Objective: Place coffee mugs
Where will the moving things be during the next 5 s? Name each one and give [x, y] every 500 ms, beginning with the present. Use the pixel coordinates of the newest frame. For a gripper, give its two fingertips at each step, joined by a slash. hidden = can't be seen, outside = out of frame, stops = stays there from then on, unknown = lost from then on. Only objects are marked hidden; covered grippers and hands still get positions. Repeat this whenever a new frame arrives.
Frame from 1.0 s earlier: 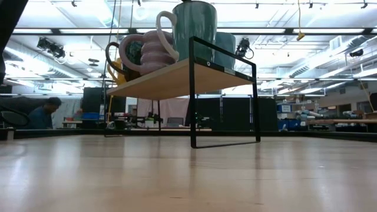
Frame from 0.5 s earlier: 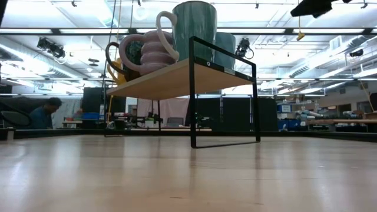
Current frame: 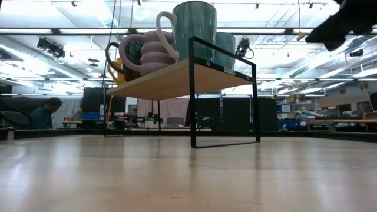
robot's left gripper: outside outside outside [112, 9]/[112, 9] [100, 32]/[100, 32] [86, 23]/[86, 23] stops
robot's right gripper: [310, 33]/[305, 39] [312, 40]/[308, 45] [305, 14]/[305, 15] [305, 15]/[305, 16] [307, 9]/[307, 10] stops

